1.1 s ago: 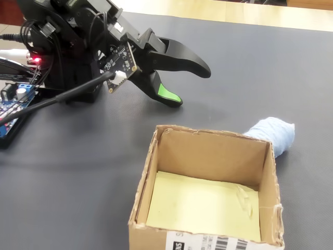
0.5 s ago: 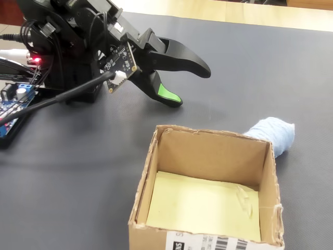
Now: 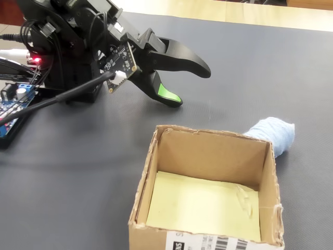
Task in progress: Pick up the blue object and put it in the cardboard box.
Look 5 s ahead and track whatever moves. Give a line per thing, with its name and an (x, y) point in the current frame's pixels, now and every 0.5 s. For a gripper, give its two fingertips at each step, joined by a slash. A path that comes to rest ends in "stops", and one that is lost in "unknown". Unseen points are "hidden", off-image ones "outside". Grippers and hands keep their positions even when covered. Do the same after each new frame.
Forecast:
light blue yarn spool: (265, 141) (265, 141) (265, 141) (265, 141) (265, 141) (265, 141) (265, 141) (267, 144) (271, 145) (274, 135) (273, 73)
black robot gripper: (209, 75)/(181, 104) (209, 75)/(181, 104) (209, 76)/(181, 104) (209, 77)/(181, 104) (213, 74)/(187, 98) (224, 73)/(196, 94) (247, 86)/(213, 101) (278, 125)/(239, 128) (295, 146)/(256, 145) (290, 134)/(259, 135) (285, 67)/(250, 85)

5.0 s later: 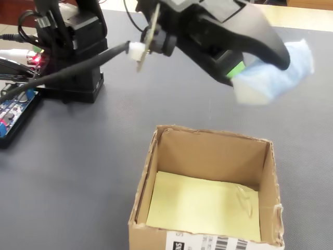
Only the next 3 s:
light blue yarn spool: (273, 73) (216, 130) (209, 189) stops
black robot gripper: (285, 67)/(250, 85) (224, 131)/(205, 135) (223, 128)/(204, 138) (259, 40)/(232, 78) (233, 56)/(207, 89) (221, 65)/(194, 95) (209, 73)/(181, 102)

